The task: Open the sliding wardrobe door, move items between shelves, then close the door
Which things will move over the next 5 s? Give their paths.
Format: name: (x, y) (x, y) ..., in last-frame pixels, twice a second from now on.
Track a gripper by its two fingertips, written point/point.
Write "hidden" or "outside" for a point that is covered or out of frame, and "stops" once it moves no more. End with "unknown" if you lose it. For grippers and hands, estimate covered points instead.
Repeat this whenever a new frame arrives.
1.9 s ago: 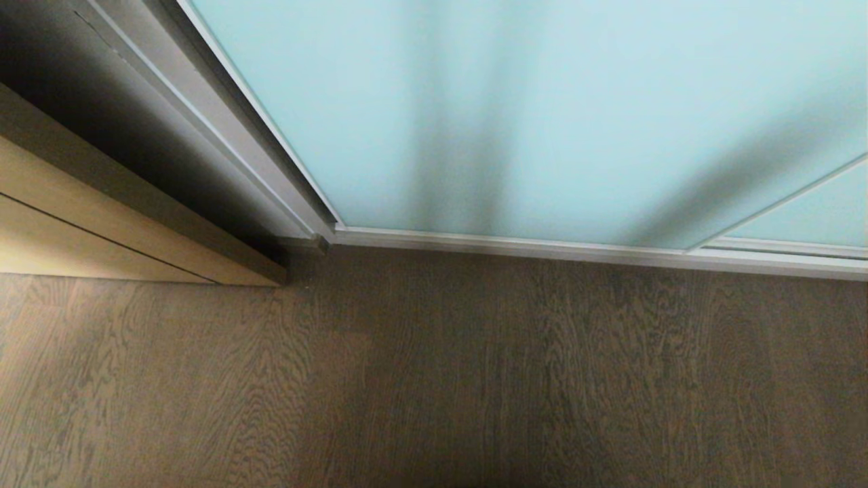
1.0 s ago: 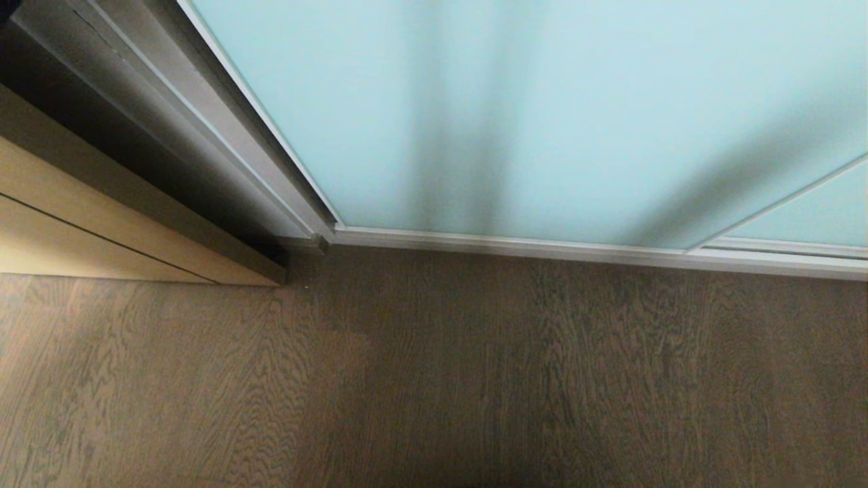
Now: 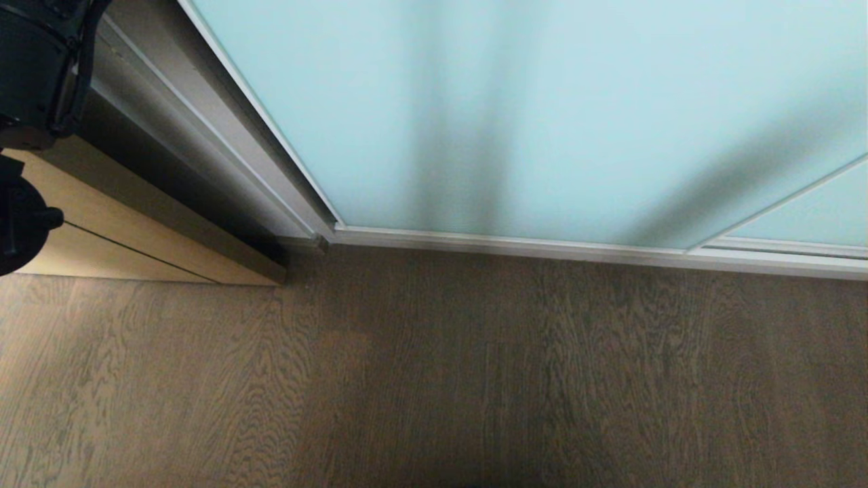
pale blue sliding wardrobe door: (544, 111) (553, 112) (562, 114) (591, 117) (623, 121) (666, 128) (707, 137) (737, 148) (762, 162) (784, 176) (792, 189)

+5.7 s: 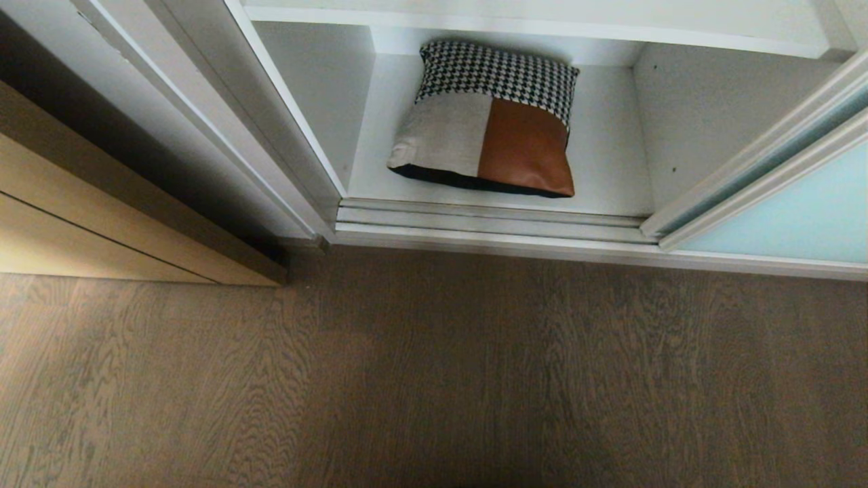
pale blue sliding wardrobe door: (804, 207) (807, 211) (808, 228) (808, 251) (808, 274) stops
houndstooth, grey and brown cushion: (487, 119) (487, 119) (488, 130) (490, 146) (492, 162) stops
robot's left gripper: outside outside outside outside outside (36, 479)/(38, 480) (212, 352)/(213, 351) (333, 322)/(334, 322) (355, 284)/(357, 283) (361, 268)/(385, 256) (371, 232)/(401, 215)

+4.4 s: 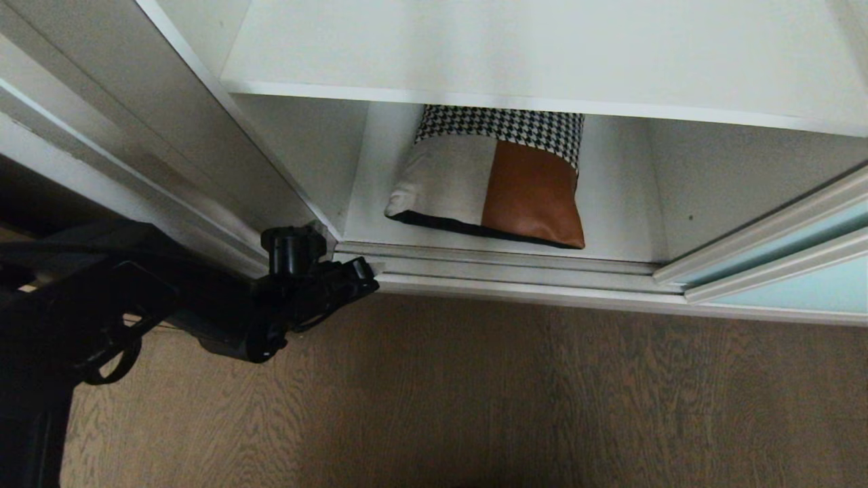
robot's left gripper: (359, 272)/(381, 263) (368, 237)/(397, 221) (379, 235)/(411, 220) (385, 221)/(417, 208) (389, 223)/(422, 218) (381, 212)/(416, 208) (390, 219)/(409, 216) (398, 220)/(399, 220) (394, 227)/(395, 227) (380, 213)/(381, 213) (387, 220)/(387, 219)

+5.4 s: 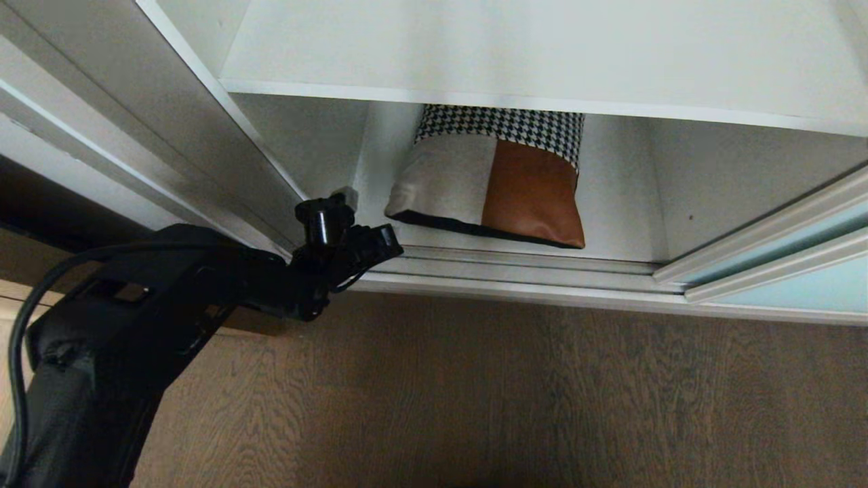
pale blue sliding wardrobe door: (808, 281) (808, 281) (808, 281) (808, 281) (808, 281) (808, 281) (808, 291) (808, 303) (808, 316) stops
houndstooth, grey and brown cushion: (492, 167) (492, 167) (492, 167) (492, 167) (492, 167) (492, 167) (493, 174) (493, 183) (494, 191) stops
robot's left gripper: (394, 228)/(395, 228) (380, 219)/(381, 219) (301, 195)/(302, 195) (83, 260)/(85, 260) outside outside outside outside outside (4, 447)/(5, 447) (228, 369)/(228, 369)

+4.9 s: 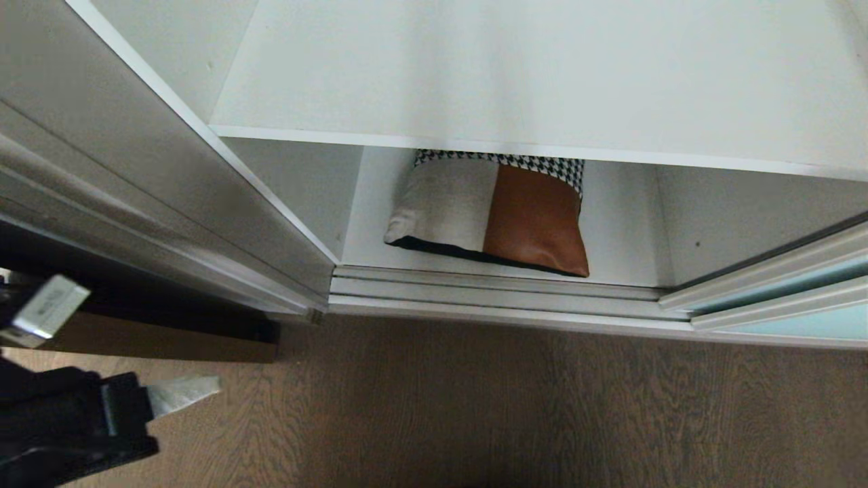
robot's left gripper: (208, 372)/(209, 372) (311, 339)/(311, 339) (352, 305)/(353, 305) (372, 279)/(372, 279) (394, 289)/(395, 289) (387, 274)/(407, 268) (384, 249)/(415, 239) (388, 236)/(423, 227) (391, 230)/(427, 222) (398, 227)/(417, 224) (405, 242)/(407, 242)

